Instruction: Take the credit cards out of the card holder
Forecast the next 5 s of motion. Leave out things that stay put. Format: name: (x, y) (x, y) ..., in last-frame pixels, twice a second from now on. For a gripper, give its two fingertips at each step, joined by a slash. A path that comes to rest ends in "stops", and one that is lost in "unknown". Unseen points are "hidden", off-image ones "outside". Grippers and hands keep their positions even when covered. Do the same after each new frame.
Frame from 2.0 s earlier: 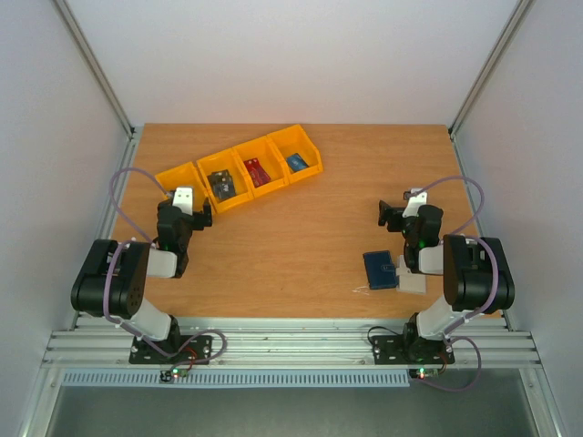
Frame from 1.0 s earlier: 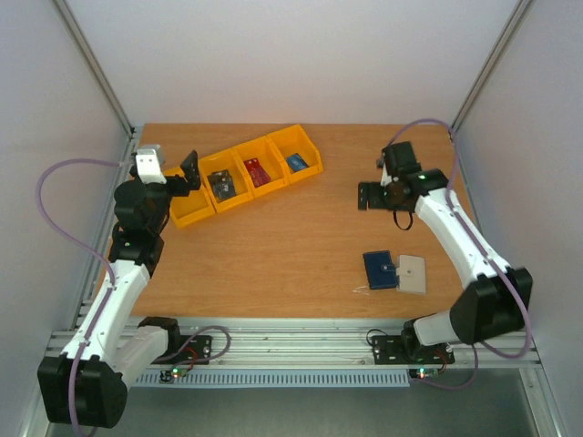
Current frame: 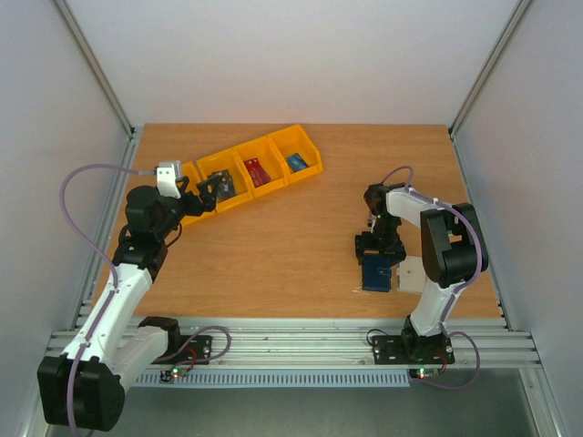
blue card holder: (376, 272) (366, 263) (323, 206) (281, 194) (274, 185) (257, 170) (254, 170) (257, 175) (253, 170) (255, 170) (261, 178)
robot's left gripper: (189, 176)/(218, 178) (193, 179)/(222, 181) (262, 201)/(278, 219) (268, 193)/(277, 203) (264, 191)/(265, 192) (255, 186)/(257, 187) (254, 186)/(256, 187) (253, 190)/(255, 191) (246, 184)/(248, 187) (249, 185)/(250, 188) (256, 194)/(256, 197)
robot's right gripper: (361, 268)/(387, 262) (352, 253)/(370, 248) (292, 189)/(311, 177) (266, 182)/(284, 166) (262, 184)/(286, 159) (265, 184)/(276, 170) (260, 177)/(264, 172) (286, 172)/(286, 172) (304, 194)/(312, 175) (292, 186)/(292, 165) (285, 193)/(283, 174)

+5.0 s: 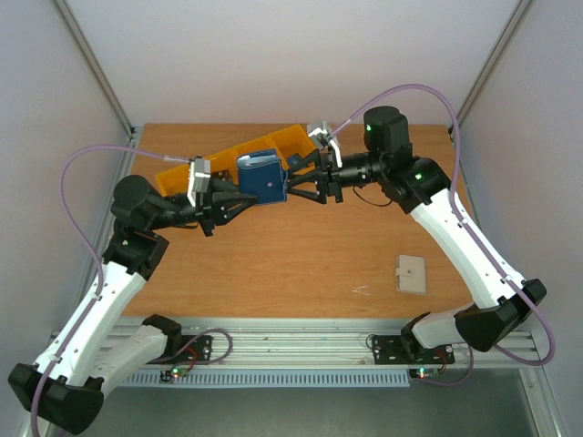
blue card holder: (261, 178) (262, 186) (256, 189) (269, 166) (261, 165) (247, 170) (240, 179) (238, 192) (239, 194) (241, 195) (244, 196)
robot's left gripper: (256, 193)/(256, 196) (255, 201)/(255, 204) (253, 203)/(253, 207) (236, 181)/(251, 196) (236, 180)/(258, 202) (226, 178)/(250, 191) (224, 185)/(244, 197) (239, 199)/(240, 199) (240, 200)/(241, 201) (242, 202)/(243, 203) (232, 189)/(244, 200)
robot's right gripper: (286, 191)/(284, 173) (281, 212)/(275, 189) (265, 204)/(265, 203) (275, 179)/(277, 177) (270, 182)/(272, 179) (258, 185)/(260, 182) (251, 199)/(252, 195) (258, 211)/(259, 206) (264, 211)/(265, 199) (263, 209)/(264, 197) (261, 200)/(261, 197)

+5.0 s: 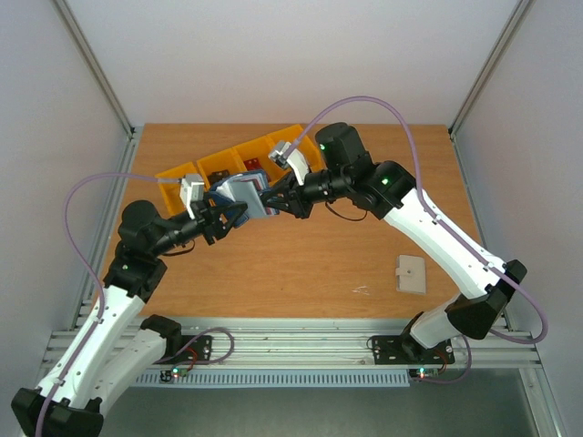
blue card holder: (244, 196) (236, 184) (232, 191) (241, 193) (246, 205) (242, 198) (269, 177) (285, 174) (260, 182) (250, 182) (248, 183)
red credit card: hidden (245, 187) (240, 191) (250, 194) (255, 206) (251, 199) (279, 177) (295, 173) (267, 184) (258, 186) (257, 187)
robot's left gripper: (236, 193)/(244, 203) (225, 186)/(247, 202) (225, 187)/(245, 200) (238, 198)/(238, 198) (244, 207)/(244, 207) (241, 202)/(241, 202) (199, 187)/(213, 188) (221, 181)/(231, 185) (258, 184)/(264, 188) (245, 184)/(250, 190) (247, 185)/(250, 190)
robot's right gripper: (261, 202)/(262, 199) (258, 191)/(260, 188) (247, 197)/(249, 194) (262, 198)/(263, 194) (265, 209)/(266, 198) (264, 207)/(265, 201) (283, 187)/(284, 184) (301, 182)/(303, 180) (273, 196)/(274, 194) (274, 192)/(274, 189) (267, 194)/(266, 191)

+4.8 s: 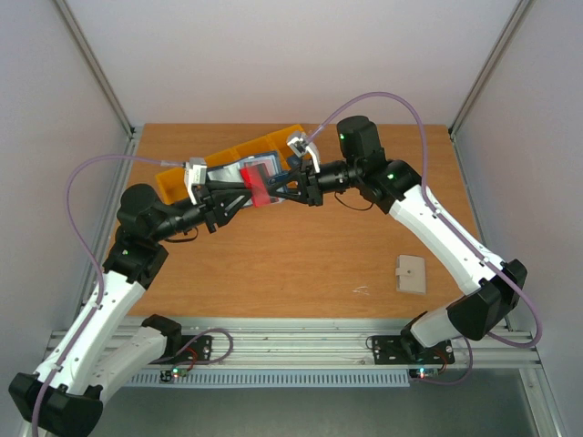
blue card holder: (248, 181) (247, 185) (246, 189) (246, 192) (247, 193) (255, 188) (272, 179) (297, 175) (306, 205) (308, 230) (307, 219)
red credit card: (257, 186) (256, 190) (256, 194) (255, 197) (255, 198) (252, 197) (246, 195) (219, 186) (233, 178) (275, 194) (267, 146)
red credit card: hidden hidden hidden hidden hidden (271, 184) (281, 178) (305, 174) (313, 203) (314, 226) (313, 215)
robot's left gripper: (245, 184)/(250, 191) (248, 189)/(248, 189) (244, 193)/(244, 193) (244, 198)/(244, 198) (244, 199)/(244, 199) (243, 200)/(243, 200) (241, 200)/(241, 200) (202, 194)/(202, 194) (221, 173)/(221, 173) (266, 194)/(266, 194) (260, 141)/(260, 141)
robot's right gripper: (270, 193)/(269, 190) (268, 196)/(268, 193) (271, 203)/(269, 196) (273, 204)/(273, 201) (271, 197)/(270, 184) (270, 186)/(270, 183) (293, 173)/(293, 171) (311, 172)/(312, 170) (325, 186)/(326, 186) (323, 220)/(324, 220) (322, 208)/(323, 207)

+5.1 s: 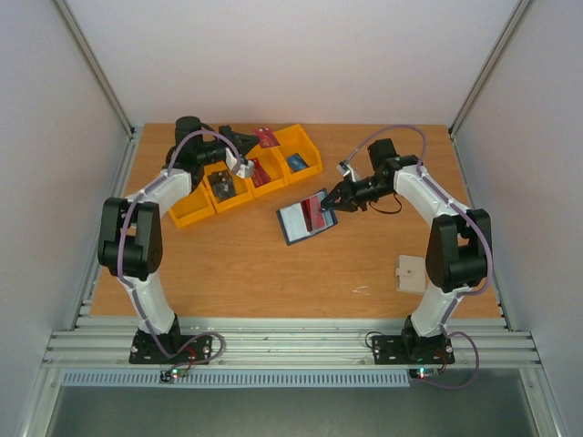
blue card holder: (307, 217) (306, 214) (307, 214) (307, 213) (305, 195) (304, 174) (278, 176) (264, 177) (262, 179) (262, 186) (261, 187)
red credit card: (266, 137) (261, 153) (261, 161) (259, 169) (258, 172) (258, 172) hidden hidden hidden (258, 172) (258, 172)
red credit card: (312, 213) (312, 211) (313, 210) (313, 209) (312, 193) (311, 174) (288, 176) (274, 178) (271, 181) (268, 188) (269, 188)
robot's left gripper: (260, 138)/(260, 138) (255, 153)/(255, 153) (255, 157)/(255, 157) (255, 155)/(253, 160) (258, 140)/(254, 153) (244, 123)/(253, 139) (262, 175)/(268, 183) (260, 180)/(265, 187) (264, 184)/(264, 184) (257, 192)/(257, 192) (258, 193)/(258, 193)
robot's right gripper: (321, 206)/(322, 205) (321, 202)/(322, 202) (322, 201)/(323, 201) (322, 202)/(323, 202) (322, 193)/(323, 193) (324, 170)/(325, 170) (300, 171)/(301, 169) (288, 176)/(288, 174) (288, 175)/(288, 173) (289, 183)/(289, 181) (289, 187)/(288, 183)

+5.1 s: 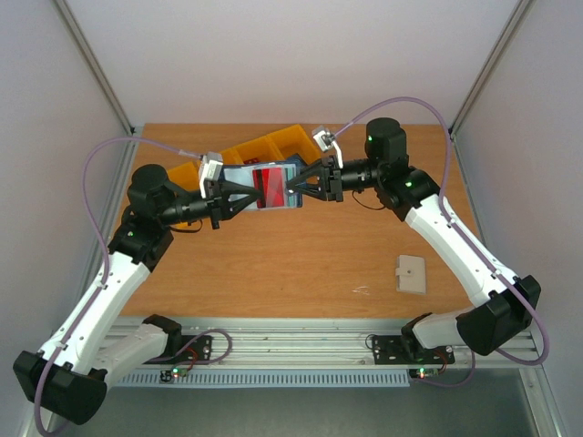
blue card holder: (261, 187) (261, 183) (261, 182) (265, 185) (272, 186) (280, 187) (289, 186) (302, 184) (315, 176) (319, 166) (319, 163)
red credit card: (269, 188) (268, 185) (268, 184) (270, 186) (265, 185) (259, 183) (244, 179) (217, 169) (261, 156) (256, 157) (259, 161)
robot's left gripper: (258, 191)/(258, 191) (258, 189)/(259, 189) (259, 183)/(259, 184) (260, 187)/(260, 187) (260, 191)/(260, 191) (249, 185)/(249, 185) (235, 170)/(235, 170) (214, 172)/(214, 172) (252, 156)/(252, 156) (251, 151)/(251, 151) (254, 158)/(254, 158)
robot's right gripper: (288, 188)/(287, 183) (282, 189)/(282, 187) (282, 189)/(282, 186) (288, 191)/(288, 188) (290, 195)/(290, 192) (302, 193)/(302, 191) (310, 187)/(311, 185) (316, 188)/(317, 186) (329, 180)/(331, 179) (334, 173)/(335, 172) (334, 167)/(335, 166)

